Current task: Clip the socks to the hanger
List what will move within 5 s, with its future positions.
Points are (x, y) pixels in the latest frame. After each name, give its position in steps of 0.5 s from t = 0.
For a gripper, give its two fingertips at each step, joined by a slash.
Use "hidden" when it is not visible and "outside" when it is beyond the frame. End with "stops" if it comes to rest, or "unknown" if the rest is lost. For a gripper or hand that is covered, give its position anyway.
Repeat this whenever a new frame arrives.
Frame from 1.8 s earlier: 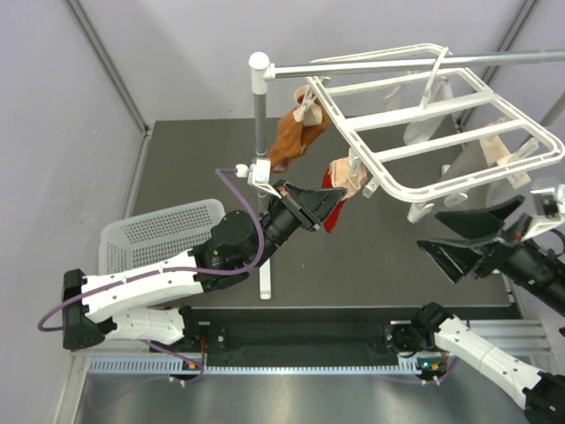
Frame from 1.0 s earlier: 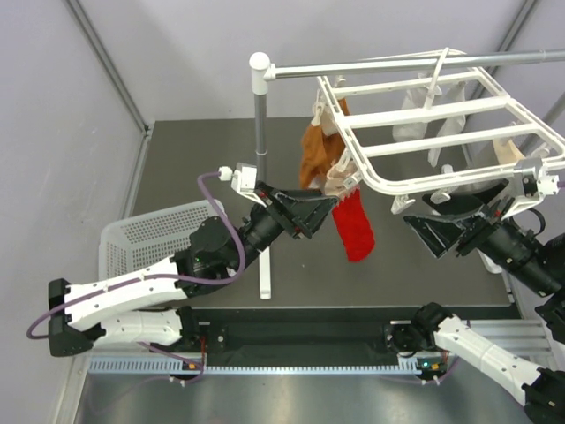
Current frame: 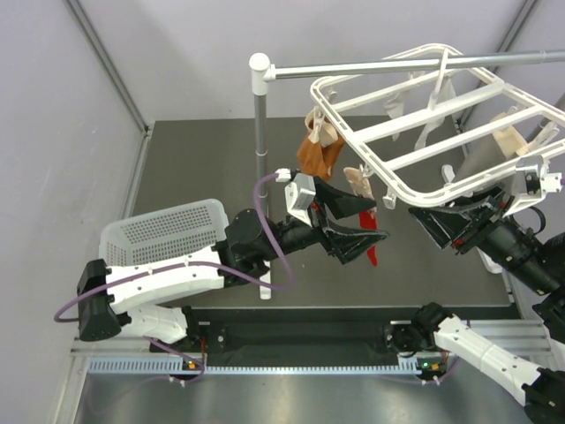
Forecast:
white plastic clip hanger: (443, 124) (436, 120) (443, 122) (440, 120) (443, 114) (442, 109) (448, 104) (456, 99) (459, 97) stops
red sock with beige cuff: (365, 212) (344, 194) (358, 204) (349, 210) (369, 210) (374, 216) (369, 209) (376, 209) stops
robot's left gripper: (376, 203)/(387, 232) (382, 191)/(393, 218) (390, 193)/(393, 198) (399, 192)/(402, 197) (412, 211)/(415, 217) (414, 218)/(418, 224) (420, 214)/(425, 220) (409, 210)/(433, 234) (279, 218)/(305, 226) (296, 229)/(321, 247) (393, 209)/(415, 244)
robot's right gripper: (408, 202)/(414, 196) (408, 201)/(413, 196) (409, 216)/(422, 202) (413, 284)/(413, 250) (401, 228)/(408, 214) (408, 210)/(421, 203) (408, 204)/(418, 199) stops

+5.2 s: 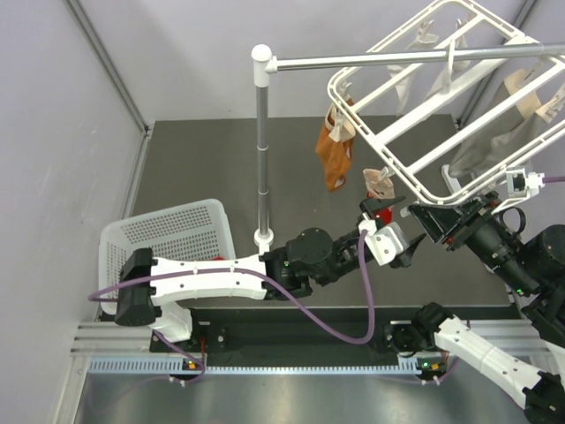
robot's left gripper: (405, 199)/(425, 232) (416, 201)/(426, 217) (422, 201)/(426, 208) (417, 199)/(422, 205) (417, 201)/(422, 207) (334, 204)/(361, 226) (300, 213)/(326, 234) (389, 194)/(411, 226) (413, 196)/(420, 208) (417, 195)/(421, 201) (420, 196)/(424, 201)
robot's right gripper: (410, 201)/(416, 200) (410, 202)/(416, 200) (411, 205)/(423, 200) (413, 202)/(425, 199) (412, 199)/(417, 197) (410, 198)/(415, 197) (410, 199)/(414, 198) (410, 200)/(414, 199) (412, 201)/(416, 200) (416, 195)/(425, 193) (413, 192)/(423, 190)

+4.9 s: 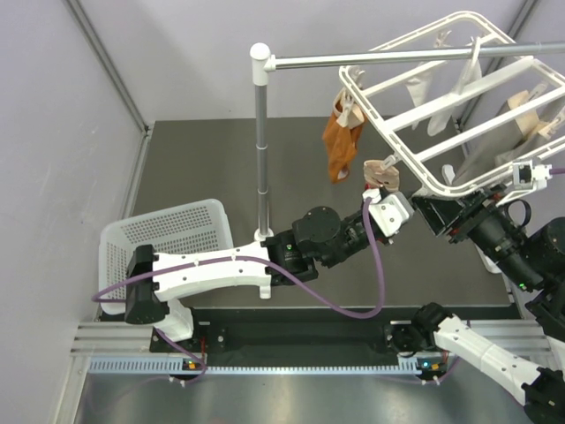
red sock with beige cuff: (380, 196) (383, 192) (386, 189) (386, 193) (390, 190) (385, 195) stops
red sock with beige cuff: hidden hidden hidden (189, 275) (189, 275) (189, 275) (189, 275) (189, 259) (197, 250) (200, 246) (200, 246)
robot's left gripper: (419, 195)/(423, 201) (421, 194)/(426, 200) (417, 189)/(427, 202) (320, 197)/(349, 216) (202, 237)/(225, 230) (171, 268)/(188, 245) (180, 280)/(188, 261) (182, 245)/(182, 245) (182, 234)/(196, 221) (170, 247)/(177, 235) (178, 246)/(181, 241)
robot's right gripper: (412, 193)/(422, 191) (417, 188)/(424, 186) (424, 184)/(424, 184) (426, 180)/(427, 180) (424, 181)/(425, 181) stops

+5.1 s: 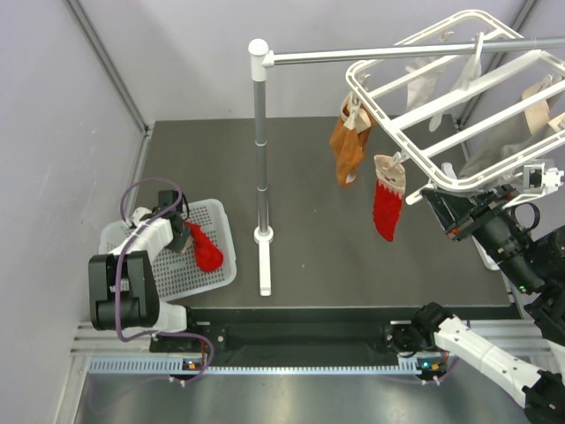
white plastic clip hanger: (475, 98) (475, 98) (475, 98) (476, 97) (476, 97) (476, 96) (475, 96) (472, 95) (465, 91) (458, 89) (448, 84)
red sock with beige cuff: (388, 196) (387, 197) (387, 195) (386, 194) (387, 197) (386, 195) (385, 197) (385, 197) (378, 193) (375, 193) (369, 189)
red sock with beige cuff: (200, 246) (196, 245) (195, 235) (203, 224) (207, 241) (208, 242) (207, 241) (196, 200) (253, 200) (321, 224) (367, 204)
metal clothes rack: (405, 141) (405, 141) (405, 141) (405, 141) (405, 141) (405, 141) (405, 141) (405, 141) (404, 140) (400, 136) (397, 133)
robot's left gripper: (178, 247)/(180, 244) (170, 238)/(170, 238) (174, 204)/(174, 204) (196, 221)/(196, 221) (185, 245)/(194, 231) (201, 240)/(206, 221) (205, 241)/(205, 241) (187, 197)/(187, 197) (243, 195)/(243, 195) (317, 224)/(317, 224) (360, 206)/(360, 206)
robot's right gripper: (424, 186)/(425, 186) (425, 186)/(425, 186) (423, 185)/(423, 185) (423, 185)/(423, 185) (423, 185)/(423, 185) (422, 186)/(422, 186) (421, 186)/(422, 186) (419, 186)/(420, 186) (412, 183)/(413, 183) (408, 182)/(408, 182) (403, 180)/(403, 180)

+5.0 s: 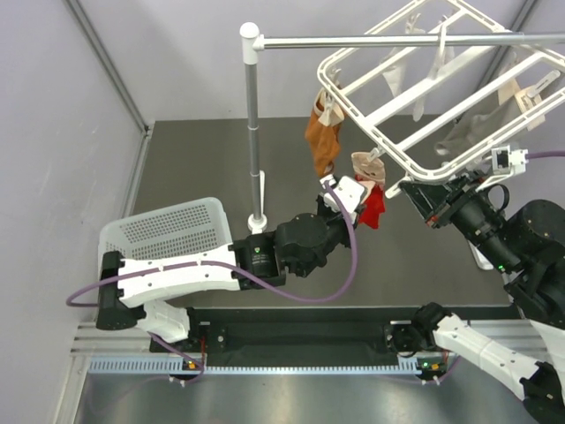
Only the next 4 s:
white plastic clip hanger: (448, 84) (423, 81) (401, 81) (398, 82) (390, 90) (394, 97) (403, 97) stops
red sock with beige cuff: (369, 189) (360, 190) (352, 196) (354, 199) (360, 205) (368, 211) (368, 209) (359, 200) (350, 201)
red sock with beige cuff: (370, 202) (379, 202) (384, 203) (390, 204) (393, 206) (400, 213) (404, 220) (391, 226) (384, 216)
robot's left gripper: (362, 204)/(362, 204) (375, 205)/(375, 205) (380, 208)/(380, 208) (387, 209)/(387, 209) (387, 206)/(391, 209) (342, 200)/(376, 221) (268, 225)/(297, 235) (256, 241)/(281, 247) (253, 262)/(269, 266)
robot's right gripper: (401, 180)/(402, 180) (397, 178)/(397, 178) (396, 180)/(397, 180) (398, 182)/(400, 182) (393, 185)/(408, 185) (404, 198)/(432, 194) (385, 238)/(408, 220) (376, 257)/(394, 236) (359, 259)/(376, 245)

